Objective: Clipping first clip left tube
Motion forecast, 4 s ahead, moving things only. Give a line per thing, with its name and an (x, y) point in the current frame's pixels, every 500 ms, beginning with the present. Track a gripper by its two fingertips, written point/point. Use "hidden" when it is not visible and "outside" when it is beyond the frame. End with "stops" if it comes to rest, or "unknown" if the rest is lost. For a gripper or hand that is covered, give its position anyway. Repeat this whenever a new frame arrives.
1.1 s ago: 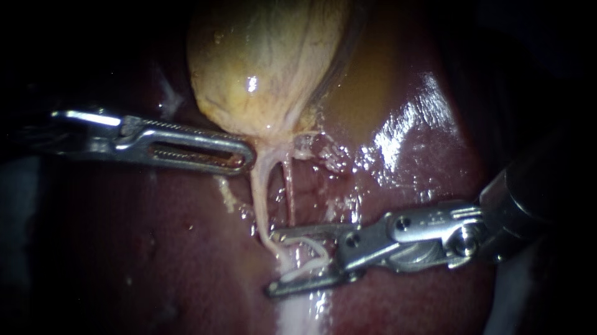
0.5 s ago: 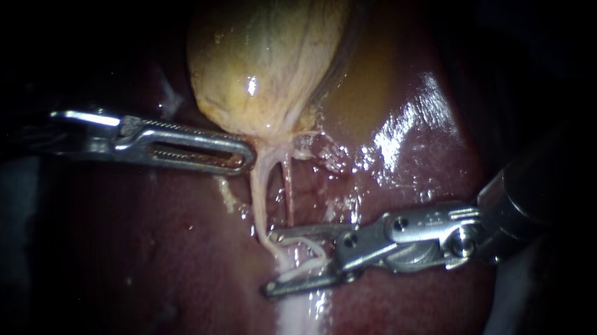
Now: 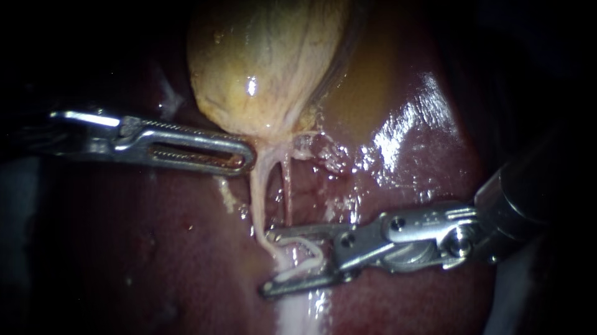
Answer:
white surgical clip: (298, 258) (297, 250) (290, 241) (280, 234) (281, 250) (273, 268) (264, 274) (260, 269) (257, 253)
right gripper: (267, 235)/(260, 291) (267, 229)/(260, 283) (261, 221)/(253, 274) (247, 214)/(243, 266) (248, 232)/(243, 285) (237, 250)/(236, 303) (226, 259)/(226, 308) (225, 267)/(226, 288) (221, 255)/(222, 267)

